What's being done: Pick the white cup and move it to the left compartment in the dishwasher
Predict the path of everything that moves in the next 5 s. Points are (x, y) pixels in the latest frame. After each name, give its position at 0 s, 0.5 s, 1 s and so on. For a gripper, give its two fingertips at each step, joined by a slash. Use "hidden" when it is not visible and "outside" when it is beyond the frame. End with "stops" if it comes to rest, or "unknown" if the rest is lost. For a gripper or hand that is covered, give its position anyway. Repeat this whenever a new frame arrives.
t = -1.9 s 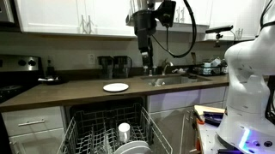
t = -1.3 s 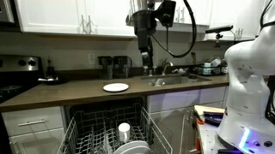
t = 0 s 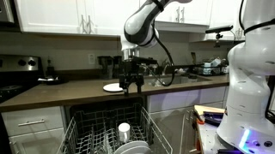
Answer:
gripper: (139, 94)/(127, 97) (141, 105)/(128, 110) (140, 104)/(126, 109) (138, 117)/(124, 121) (134, 125)/(121, 129) (134, 128)/(121, 131) (135, 130)/(122, 133) (135, 129)/(124, 131) (134, 128)/(122, 131) (131, 129)/(122, 131) (130, 129)/(120, 131)

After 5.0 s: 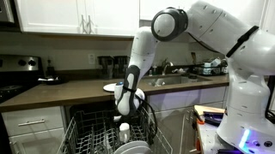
gripper: (130, 129)/(120, 131) (128, 131)/(119, 133) (127, 132)/(121, 133) (129, 134)/(121, 135) (129, 136)/(125, 137) (129, 136)/(126, 137) (132, 134)/(125, 136) (130, 134)/(123, 135) (127, 133)/(125, 134) (127, 133)/(125, 133) (128, 131)/(126, 132)

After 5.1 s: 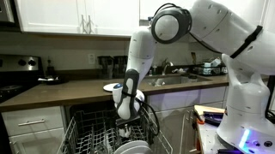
white cup: (125, 129) (124, 125) (124, 122) (124, 119) (121, 116) (116, 115) (111, 116) (105, 118) (101, 119) (99, 122) (97, 124)
gripper: (128, 131)/(126, 131) (129, 127)/(126, 128) (128, 122)/(126, 123) (127, 120)/(125, 121) (125, 118)/(122, 119) (119, 116)/(117, 117) (113, 117)/(110, 117) (108, 119)/(105, 120) (103, 121)/(101, 122) (101, 123)/(98, 124) (100, 125)/(97, 126)

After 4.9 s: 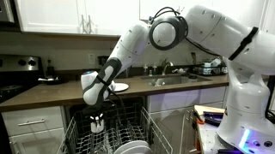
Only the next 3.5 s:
white cup: (97, 123) (97, 126) (97, 128) (97, 131) (97, 134) stops
gripper: (100, 125)/(97, 126) (100, 127)/(97, 128) (99, 130)/(97, 130) (100, 132)/(97, 133) (100, 135)/(97, 136) (101, 135)/(95, 137) (101, 130)/(89, 135) (102, 124)/(88, 130)

